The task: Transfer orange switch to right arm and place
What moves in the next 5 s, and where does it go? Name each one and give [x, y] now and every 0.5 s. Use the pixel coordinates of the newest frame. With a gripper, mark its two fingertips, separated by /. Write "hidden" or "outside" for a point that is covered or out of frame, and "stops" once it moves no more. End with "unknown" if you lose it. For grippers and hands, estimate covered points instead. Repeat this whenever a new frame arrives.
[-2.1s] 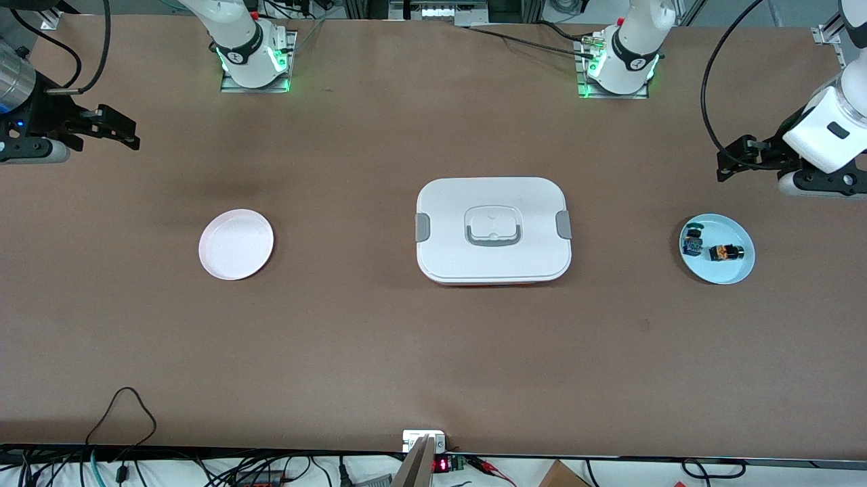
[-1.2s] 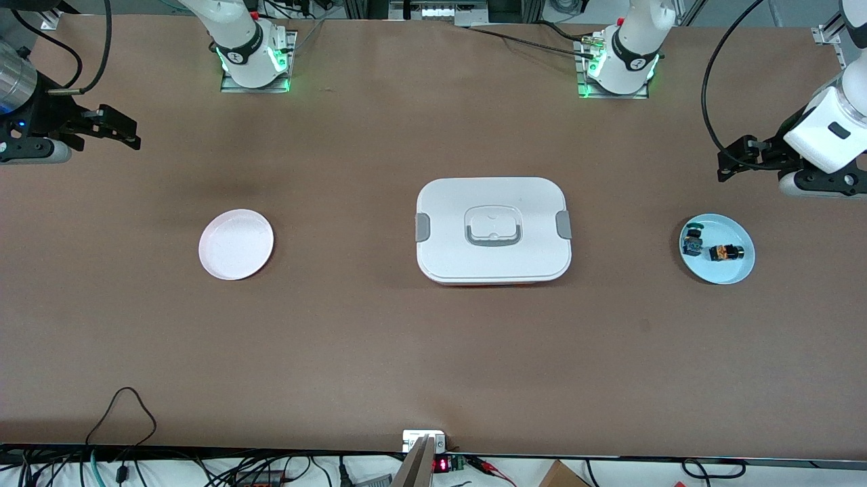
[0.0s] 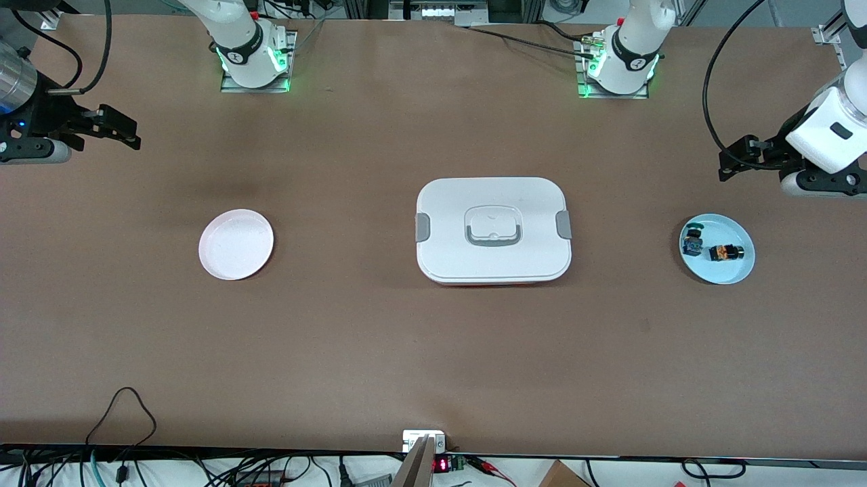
robot's left gripper: [722, 177]/[777, 179] [710, 190]/[764, 193] [704, 199]/[756, 201] [740, 221]/[789, 220] [732, 235]/[776, 235] [727, 239]/[769, 238] [726, 247]/[766, 246] [731, 246]/[769, 245] [728, 248]/[765, 247] [721, 259]/[758, 258] [720, 257]/[756, 256]

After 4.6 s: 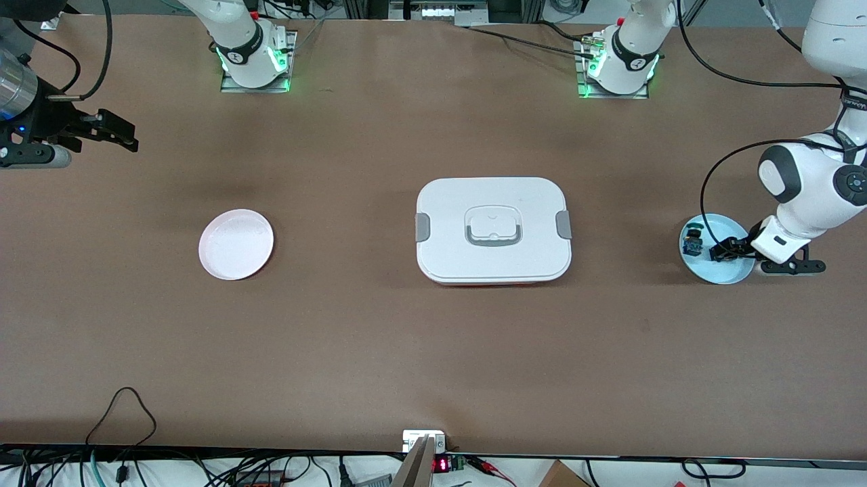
robot's left gripper: [719, 260]/[756, 259] [720, 256]/[756, 255] [719, 256]/[754, 254] [715, 258]/[750, 257] [715, 259]/[750, 259] [716, 260]/[751, 259] [715, 259]/[749, 258] [709, 260]/[743, 260] [711, 257]/[745, 256] [711, 257]/[741, 256] [710, 250]/[734, 250]

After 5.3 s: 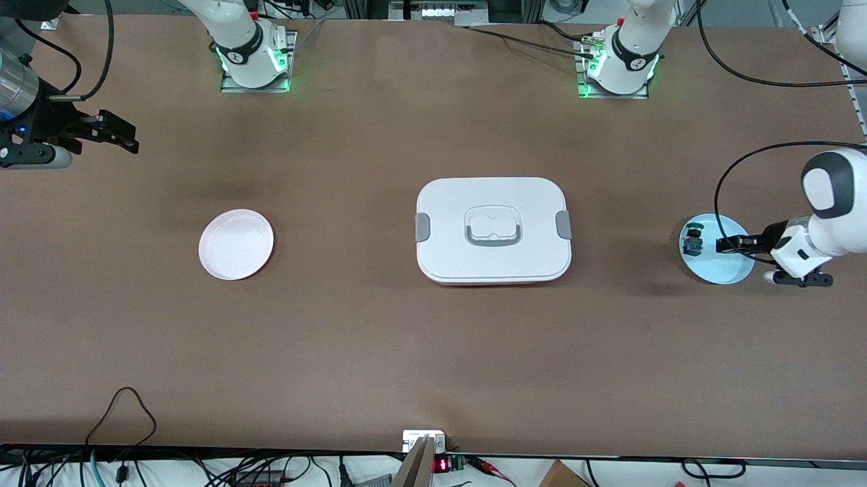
orange and black switch: [723, 245] [703, 243] [620, 218] [553, 201] [495, 190] [440, 178] [407, 163] [406, 162] [397, 155] stops
robot's left gripper: [719, 249]/[745, 251] [704, 249]/[732, 257] [624, 226]/[647, 244] [525, 180]/[541, 213] [483, 156]/[483, 197] [422, 152]/[426, 194] [399, 145]/[406, 186] [399, 145]/[406, 186] [390, 136]/[396, 178] [383, 133]/[389, 175] [384, 134]/[389, 175]
robot's right gripper: [81, 151]/[133, 151] [81, 152]/[133, 151] [79, 152]/[132, 151] [96, 158]/[147, 156] [167, 168]/[205, 160] [253, 167]/[276, 154] [311, 159]/[315, 150] [340, 172]/[332, 175] [375, 170]/[364, 173] [390, 166]/[380, 172] [393, 156]/[384, 162]

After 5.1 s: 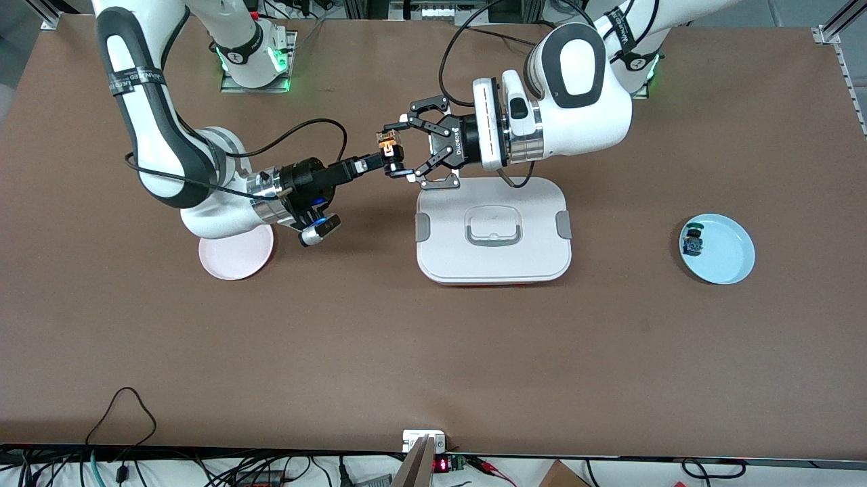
orange and black switch: [392, 154] [392, 154] [392, 154] [391, 154] [389, 155] [385, 156] [367, 161] [337, 165] [296, 177] [249, 194] [216, 214]
robot's left gripper: [384, 134]/[389, 175] [383, 134]/[389, 175] [383, 134]/[389, 175] [383, 134]/[389, 175] [383, 134]/[389, 175] [386, 126]/[393, 180] [387, 124]/[393, 180] [401, 127]/[403, 184] [422, 134]/[420, 192] [440, 131]/[433, 188] [465, 121]/[460, 175]
robot's right gripper: [393, 155]/[384, 160] [392, 149]/[383, 153] [394, 147]/[385, 151] [397, 146]/[392, 148] [397, 147]/[393, 148] [393, 151]/[388, 152] [374, 159]/[371, 159] [337, 164]/[338, 160] [296, 171]/[301, 165] [242, 195]/[252, 184] [205, 223]/[213, 208]

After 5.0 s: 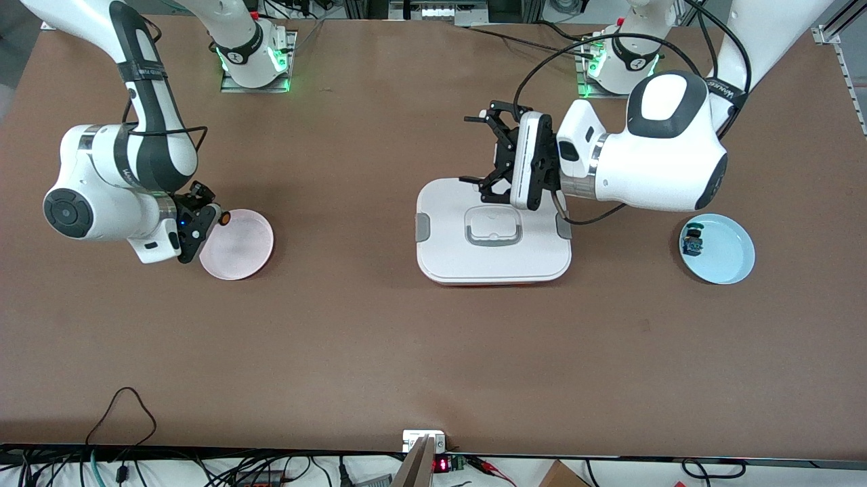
orange and black switch: [215, 215] [218, 228] [225, 235] [232, 238] stops
robot's left gripper: [465, 121]/[461, 175] [492, 130]/[506, 175] [538, 174]/[574, 205] [620, 221]/[669, 245] [657, 237]/[713, 242] [689, 220]/[742, 217] [740, 196]/[793, 190] [749, 186]/[804, 188] [763, 187]/[817, 186] stops
robot's right gripper: [204, 223]/[212, 208] [208, 241]/[214, 226] [215, 249]/[219, 233] [228, 252]/[231, 237] [231, 251]/[233, 236] [223, 257]/[228, 229] [195, 273]/[208, 235] [174, 265]/[208, 234] [151, 220]/[194, 213] [80, 198]/[131, 198] [77, 184]/[127, 184]

